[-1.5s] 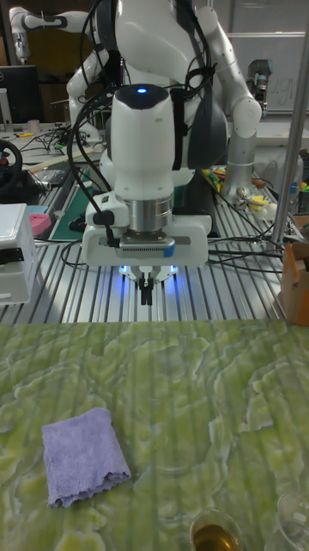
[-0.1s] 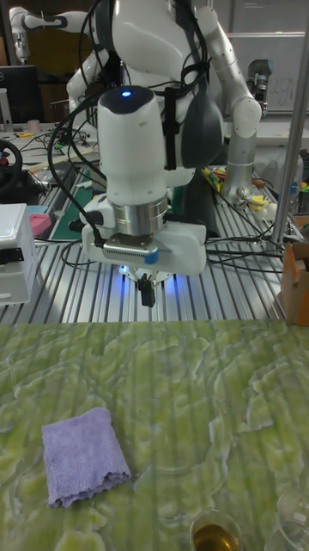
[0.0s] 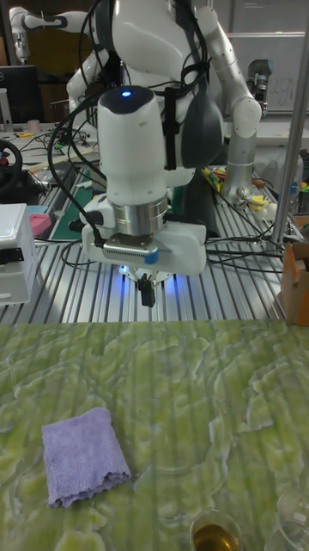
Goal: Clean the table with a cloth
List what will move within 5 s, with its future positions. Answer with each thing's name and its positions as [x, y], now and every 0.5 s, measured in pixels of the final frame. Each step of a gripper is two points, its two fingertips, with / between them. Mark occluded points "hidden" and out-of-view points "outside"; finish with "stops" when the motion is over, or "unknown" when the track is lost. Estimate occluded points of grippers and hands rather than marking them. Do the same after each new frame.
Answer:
robot gripper: [145, 305]/[151, 306] [135, 312]/[141, 313] [125, 318]/[131, 319] [122, 320]/[128, 322] [117, 320]/[131, 323] [113, 319]/[135, 325] [108, 319]/[138, 327] [104, 319]/[142, 328] [99, 318]/[145, 330] [92, 328]/[143, 341] [80, 354]/[132, 366]

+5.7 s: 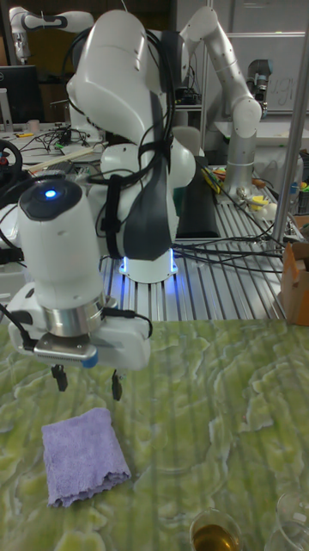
robot gripper: [63, 390]/[117, 400] [64, 404]/[119, 413] [62, 412]/[117, 420] [59, 418]/[113, 426] [56, 422]/[110, 430] [56, 420]/[108, 432] [57, 430]/[109, 442] [59, 446]/[110, 457] [63, 449]/[107, 458] [67, 451]/[104, 459] [71, 453]/[101, 459]

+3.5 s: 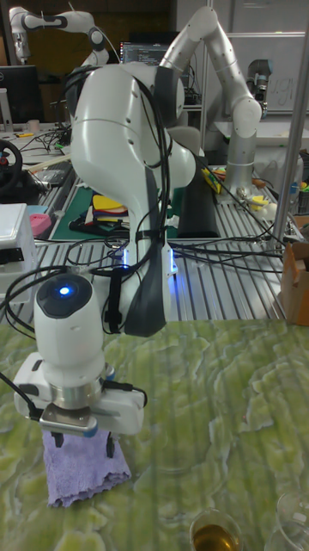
purple cloth: [83, 458] [83, 458] [83, 459] [83, 460] [83, 461] [83, 462] [89, 459] [102, 452] [115, 444] [123, 440] [125, 442]
robot gripper: [59, 446]/[110, 457] [63, 449]/[107, 458] [67, 451]/[104, 459] [71, 453]/[101, 459] [75, 455]/[98, 460] [79, 458]/[95, 461] [87, 456]/[99, 459] [101, 448]/[112, 451] [115, 441]/[126, 444] [123, 437]/[134, 440] [124, 438]/[136, 441]

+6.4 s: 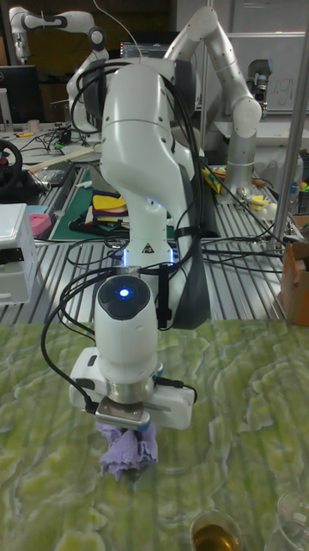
purple cloth: [128, 444] [132, 443] [136, 441] [147, 440] [160, 438] [173, 437] [182, 434] [185, 432] [183, 435] [169, 437] [146, 441]
robot gripper: [127, 440]/[138, 442] [130, 439]/[142, 441] [134, 438]/[146, 440] [145, 437]/[157, 440] [158, 436]/[170, 439] [171, 435]/[182, 438] [181, 432]/[192, 436] [183, 431]/[194, 434] [181, 432]/[192, 436] [167, 435]/[178, 438] [145, 437]/[156, 440]

